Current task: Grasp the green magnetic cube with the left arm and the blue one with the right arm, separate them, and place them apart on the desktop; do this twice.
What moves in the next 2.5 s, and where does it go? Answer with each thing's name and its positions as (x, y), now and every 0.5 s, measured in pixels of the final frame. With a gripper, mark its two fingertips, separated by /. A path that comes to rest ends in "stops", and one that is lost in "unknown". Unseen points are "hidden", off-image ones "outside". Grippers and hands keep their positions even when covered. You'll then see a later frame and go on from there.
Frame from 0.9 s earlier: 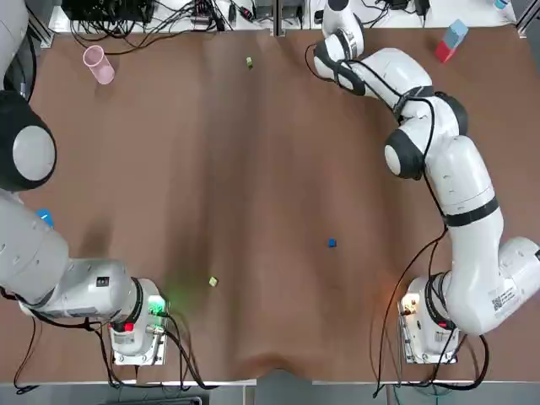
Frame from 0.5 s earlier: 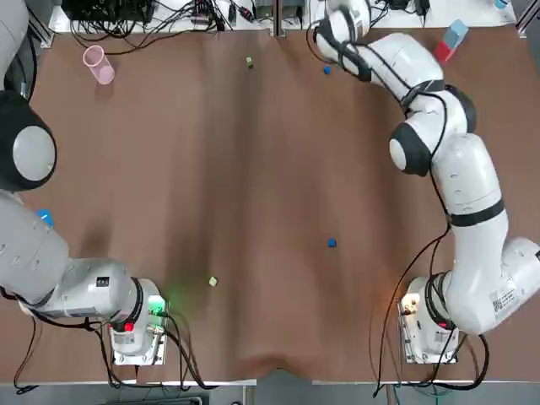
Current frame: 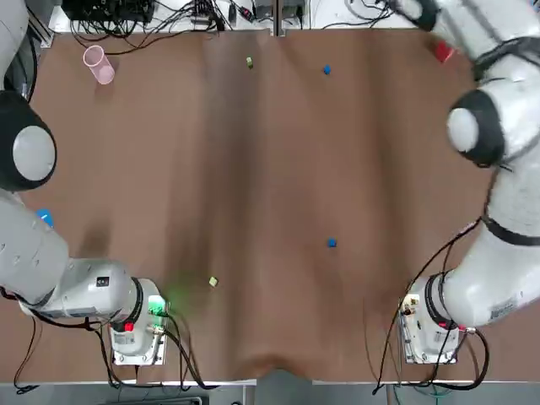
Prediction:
right gripper: (373, 2)/(403, 2) (403, 17)/(435, 16) (421, 25)/(452, 22) (426, 27)/(457, 23) (428, 29)/(460, 24) (431, 30)/(462, 25)

